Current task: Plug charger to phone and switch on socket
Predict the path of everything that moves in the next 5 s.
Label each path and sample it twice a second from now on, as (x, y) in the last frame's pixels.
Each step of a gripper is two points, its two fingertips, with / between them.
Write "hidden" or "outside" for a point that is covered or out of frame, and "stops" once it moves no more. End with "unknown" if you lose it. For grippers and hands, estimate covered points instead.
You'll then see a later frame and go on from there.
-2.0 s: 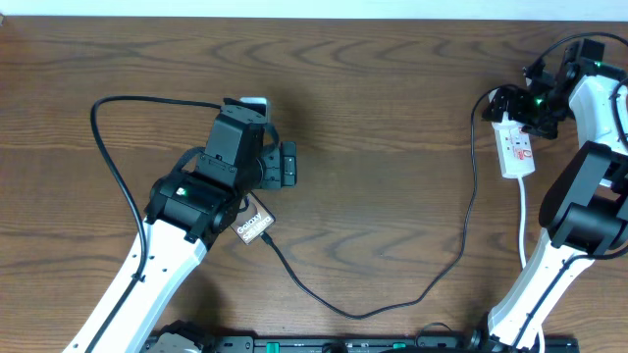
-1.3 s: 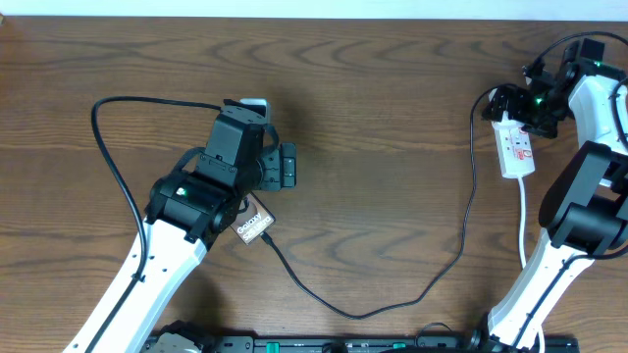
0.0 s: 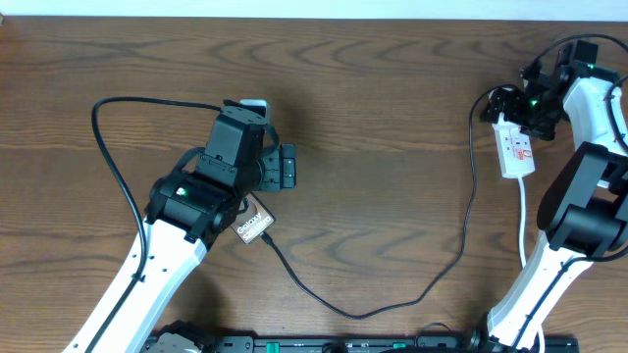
robot's left gripper: (245, 152)/(293, 156) (245, 152)/(293, 156) (245, 152)/(293, 156) (245, 152)/(293, 156) (244, 153)/(292, 157) (244, 160)/(291, 164) (231, 169)/(275, 176) (183, 178)/(230, 179) (163, 204)/(208, 198) stops
robot's right gripper: (482, 117)/(519, 130) (485, 121)/(524, 138) (544, 82)/(597, 106) (548, 80)/(602, 105) stops

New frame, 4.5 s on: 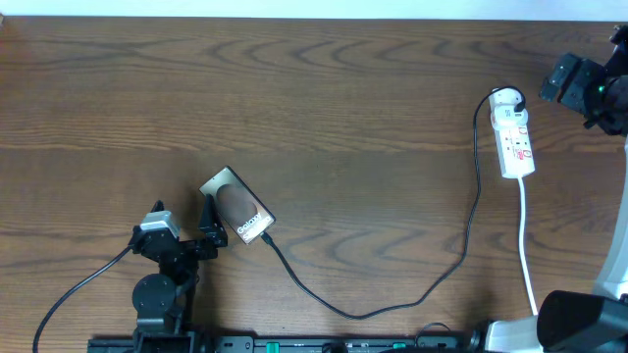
robot's right gripper: (548, 81)/(602, 106) (548, 81)/(602, 106) (548, 81)/(602, 106) (548, 81)/(602, 106) (548, 81)/(602, 106) (548, 81)/(602, 106) (549, 80)/(604, 105) (587, 82)/outside (580, 114)/outside (551, 122)/(623, 140) (500, 139)/(564, 146)

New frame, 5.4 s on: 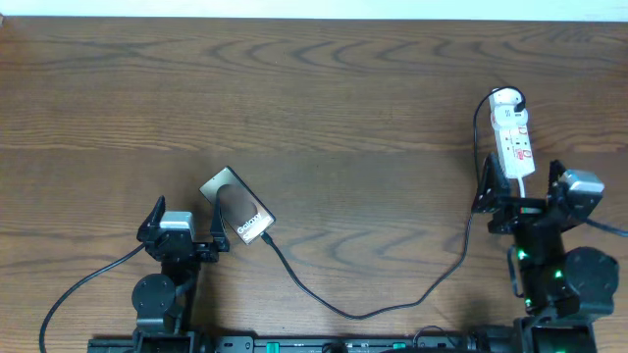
robot's right gripper: (489, 158)/(549, 163) (479, 178)/(535, 181) (474, 188)/(529, 190) (461, 198)/(511, 202) stops

